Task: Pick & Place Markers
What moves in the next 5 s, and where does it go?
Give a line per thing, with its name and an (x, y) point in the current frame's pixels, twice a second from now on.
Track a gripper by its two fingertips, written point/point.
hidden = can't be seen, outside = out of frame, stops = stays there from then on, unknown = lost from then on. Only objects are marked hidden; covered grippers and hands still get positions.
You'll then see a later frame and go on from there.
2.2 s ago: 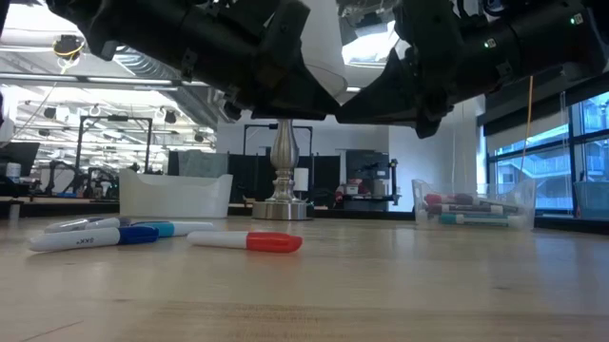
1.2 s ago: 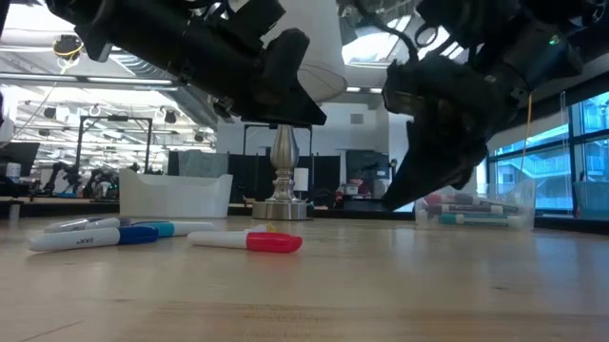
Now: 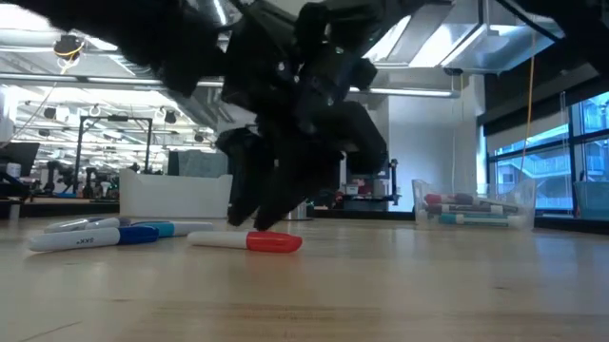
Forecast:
yellow-capped marker: (259, 231) (290, 232) (327, 215) (389, 161) hidden hidden hidden hidden hidden hidden hidden
red-capped marker: (245, 241) (245, 241) (245, 241) (245, 241) (245, 241) (245, 240) (246, 238) (247, 236) (263, 212) (290, 175) (317, 138)
robot's left gripper: (232, 55)/(243, 63) (227, 53)/(237, 63) (247, 53)/(259, 57) (274, 75)/(285, 78) (285, 192)/(286, 191) (234, 221)/(222, 221) (243, 224)/(232, 226) (229, 242)/(226, 244) (260, 219)/(261, 221) (299, 168)/(301, 168) (308, 149)/(312, 148)
robot's right gripper: (257, 227)/(233, 221) (289, 256)/(283, 254) (316, 243)/(313, 243) (350, 147)/(348, 147) (495, 80)/(493, 83) outside outside outside (537, 38)/(524, 53) (410, 105)/(412, 118) (368, 97)/(376, 119)

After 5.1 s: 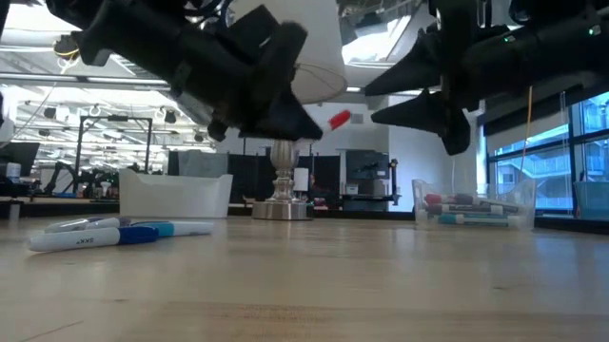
red-capped marker: (323, 130) (332, 135) (342, 139) hidden hidden hidden hidden hidden hidden hidden hidden
blue-capped marker: (167, 227) (167, 227) (167, 227) (167, 227) (167, 227) (167, 227) (167, 227) (167, 227) (162, 227) (172, 218) (246, 174)
robot's left gripper: (315, 138)/(319, 137) (325, 121)/(329, 118) (324, 128)/(331, 124) (288, 177)/(294, 179) (289, 182)/(294, 185) (290, 183)/(294, 186) (289, 183)/(294, 186) (239, 195)/(244, 198) (196, 223)/(200, 226) (182, 238)/(183, 240) (263, 195)/(265, 195)
robot's right gripper: (365, 93)/(372, 117) (329, 94)/(340, 117) (330, 111)/(333, 116) (383, 98)/(384, 103) outside outside outside outside outside outside (494, 60)/(489, 81)

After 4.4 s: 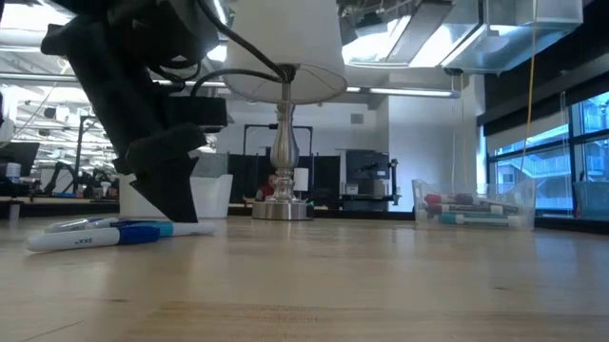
blue-capped marker: (157, 227) (231, 183) (281, 134) (293, 79) (304, 25) (380, 81) hidden hidden hidden hidden hidden
robot's left gripper: (184, 235)/(187, 237) (239, 213)/(241, 214) (331, 93)/(333, 89) (342, 3)/outside outside (334, 48)/(334, 34) (255, 201)/(258, 198) (251, 206)/(257, 201) (240, 165)/(248, 153) (103, 144)/(97, 117) outside
robot's right gripper: outside (541, 34)/(527, 57) (405, 67)/(403, 90) (340, 49)/(341, 70) outside/(285, 26) (341, 87)/(341, 91) outside outside outside (553, 19)/(498, 39) (539, 103)/(501, 108)

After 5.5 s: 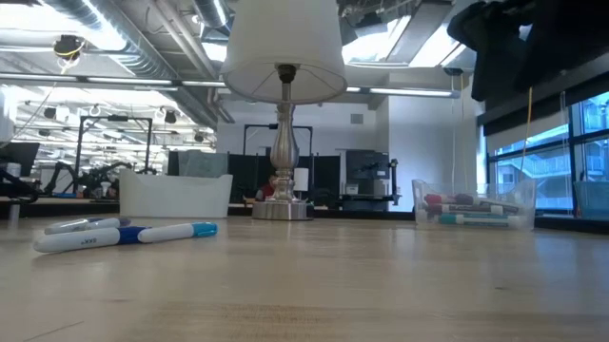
purple-capped marker: hidden hidden hidden hidden hidden hidden (302, 79) (326, 95) (356, 174) (412, 175) (492, 159)
robot's left gripper: outside outside outside outside outside (218, 83)/(221, 80) (320, 59)/(324, 54) (327, 60)/(333, 53) (278, 132)/(288, 132) (288, 210)/(300, 212) (281, 203)/(294, 204)
robot's right gripper: (512, 91)/(475, 98) (511, 91)/(473, 97) (479, 78)/(443, 85) (467, 82)/(435, 88) (458, 75)/(429, 82) (347, 46)/(338, 75) (301, 76)/(299, 106) (299, 85)/(298, 94) (329, 172)/(329, 175) (377, 185)/(375, 187) (446, 163)/(441, 167)

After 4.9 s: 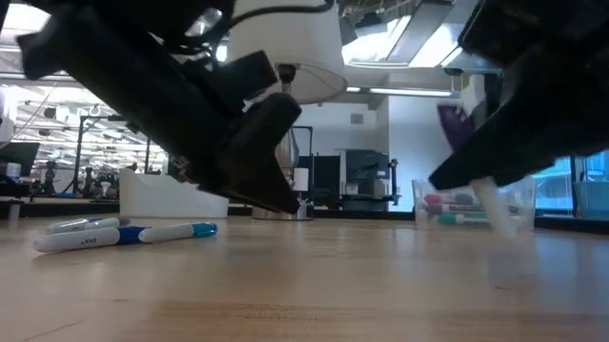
purple-capped marker: (478, 172) (549, 108) hidden hidden hidden hidden hidden hidden hidden hidden hidden
teal-capped marker: (177, 232) (177, 232) (177, 232) (177, 232) (177, 232) (176, 232) (195, 227) (267, 171) (336, 69) (344, 25) (342, 28)
blue-capped marker with logo: (96, 239) (96, 239) (96, 239) (96, 239) (96, 239) (95, 239) (85, 239) (63, 238) (49, 238) stops
robot's left gripper: (283, 208)/(296, 209) (279, 202)/(291, 203) (270, 221)/(283, 222) (276, 236)/(288, 236) (234, 210)/(246, 208) (202, 210)/(213, 212) (199, 237)/(209, 243) (304, 176)/(310, 174) (384, 44)/(389, 33) (395, 6)/outside (395, 7)/outside
robot's right gripper: (437, 177)/(433, 181) (511, 133)/(505, 132) outside outside outside outside outside (518, 53)/(512, 65) (455, 53)/(454, 70) (454, 15)/(430, 21) (430, 5)/(397, 9)

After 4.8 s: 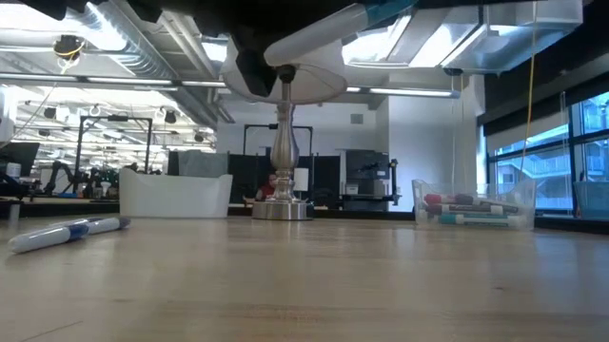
teal-capped marker: (343, 26) (342, 31) (336, 42) (339, 42) (339, 45) (335, 43) (334, 42) (372, 66) (435, 96) hidden hidden
robot's left gripper: (395, 7)/outside (393, 15)/(396, 1) (389, 26)/(393, 12) (389, 22)/(392, 7) (388, 22)/(392, 8) (390, 17)/(393, 2) (390, 16)/outside (384, 35)/(391, 12) (348, 110)/(365, 81) (321, 152)/(342, 136) (283, 153)/(301, 142)
robot's right gripper: outside outside (387, 4)/(374, 8) (387, 3)/(373, 7) (395, 16)/(375, 20) (392, 20)/(381, 22) (390, 21)/(381, 22) (407, 37)/(397, 36) outside outside outside

